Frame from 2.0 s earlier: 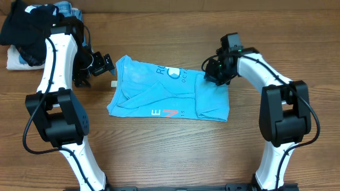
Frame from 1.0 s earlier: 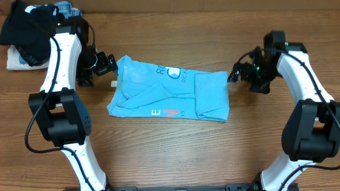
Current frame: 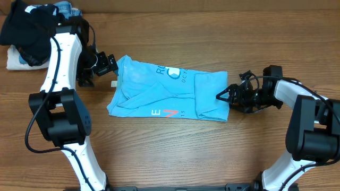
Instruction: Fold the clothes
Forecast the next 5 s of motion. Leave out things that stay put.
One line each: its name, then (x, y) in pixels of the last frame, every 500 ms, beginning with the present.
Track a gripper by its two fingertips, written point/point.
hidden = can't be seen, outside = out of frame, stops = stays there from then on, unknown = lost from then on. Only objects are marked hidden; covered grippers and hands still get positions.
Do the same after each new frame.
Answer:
light blue T-shirt: (168, 92) (167, 91) (168, 91) (178, 91) (188, 91) (191, 91) (191, 91) (191, 91) (190, 91) (182, 90) (180, 90)
robot's left gripper: (95, 86)/(118, 75) (95, 86)/(118, 75) (95, 86)/(118, 75) (94, 86)/(117, 75) (97, 85)/(120, 75) (112, 80)/(135, 73) (123, 84)/(144, 76) (124, 86)/(146, 78) stops
robot's right gripper: (217, 98)/(226, 104) (216, 98)/(220, 101) (220, 98)/(221, 98) (234, 99)/(234, 100) (242, 96)/(242, 97) (244, 99)/(244, 100) (244, 100)/(244, 100) (246, 101)/(247, 102) (234, 96)/(234, 96) (216, 95)/(217, 95) (206, 97)/(207, 97)

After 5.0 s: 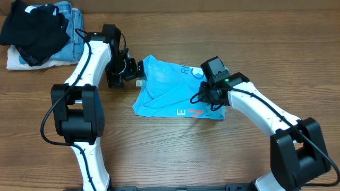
robot's right gripper: (206, 97)/(207, 97) (189, 101)/(196, 102) (208, 68)/(212, 70) (197, 70)/(197, 70) (199, 76)/(199, 76) (208, 62)/(208, 62) (195, 84)/(196, 85) (201, 80)/(201, 81) (190, 99)/(190, 99) (191, 112)/(191, 112) (192, 87)/(203, 94)

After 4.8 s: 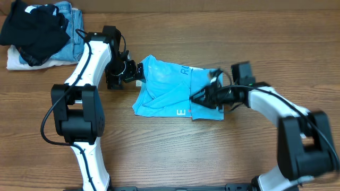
light blue T-shirt: (179, 90) (179, 90) (179, 90) (180, 90) (174, 91) (159, 92) (143, 93) (141, 92) (150, 93) (154, 93) (154, 93)
robot's left gripper: (124, 89)/(145, 81) (130, 91)/(150, 84) (138, 87)/(155, 79) (143, 86)/(159, 79) (154, 88)/(160, 86) (149, 92)/(149, 92) (113, 93)/(113, 92) (119, 74)/(119, 74) (154, 81)/(154, 81) (156, 81)/(164, 82) (138, 78)/(153, 76)
robot's right gripper: (190, 98)/(192, 100) (202, 90)/(220, 99) (205, 94)/(224, 103) (205, 96)/(224, 104) (205, 96)/(224, 104) (205, 96)/(224, 104) (206, 96)/(225, 104) (208, 95)/(228, 103) stops

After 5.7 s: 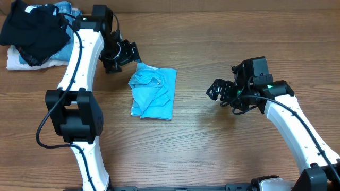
robot's left gripper: (123, 71)/(141, 62) (136, 76)/(144, 71) (148, 71)/(149, 71) (160, 65)/(161, 65) (175, 62)/(178, 61) (182, 70)/(193, 67) (142, 64)/(167, 57) (122, 71)/(142, 65) (122, 92)/(143, 88) (129, 92)/(149, 88) (144, 92)/(159, 90)

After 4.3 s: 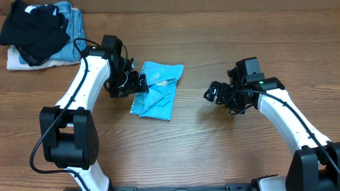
light blue T-shirt: (157, 90) (157, 90) (157, 90) (157, 90) (157, 90) (157, 91) (157, 91) (161, 92) (164, 92) stops
robot's left gripper: (128, 96)/(148, 92) (137, 91)/(157, 88) (155, 94)/(156, 94) (165, 99)/(168, 99) (178, 106)/(183, 106) (146, 82)/(162, 79) (145, 87)/(159, 86) (155, 87)/(167, 87) (162, 80)/(176, 80) (159, 85)/(177, 83) (121, 88)/(145, 80)
robot's right gripper: (205, 97)/(225, 105) (204, 96)/(225, 105) (204, 97)/(225, 105) (204, 97)/(225, 105) (204, 97)/(225, 105) (204, 96)/(225, 104) (204, 96)/(225, 105) (204, 96)/(225, 105) (204, 96)/(224, 104) (202, 78)/(221, 87) (197, 70)/(209, 79)

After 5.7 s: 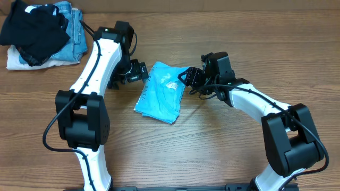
robot's left gripper: (119, 89)/(143, 81) (120, 95)/(144, 87) (120, 95)/(144, 87) (120, 95)/(144, 87) (120, 94)/(144, 87) (120, 94)/(144, 87) (120, 94)/(144, 87) (120, 94)/(144, 87) (121, 92)/(144, 86) (131, 85)/(153, 82) (138, 89)/(156, 83)
robot's right gripper: (179, 77)/(189, 82) (185, 76)/(187, 78) (197, 78)/(198, 78) (204, 79)/(209, 82) (165, 95)/(175, 97) (161, 104)/(171, 104) (172, 114)/(174, 114) (181, 117)/(181, 117) (180, 94)/(204, 102) (220, 73)/(240, 89) (254, 71)/(271, 89)

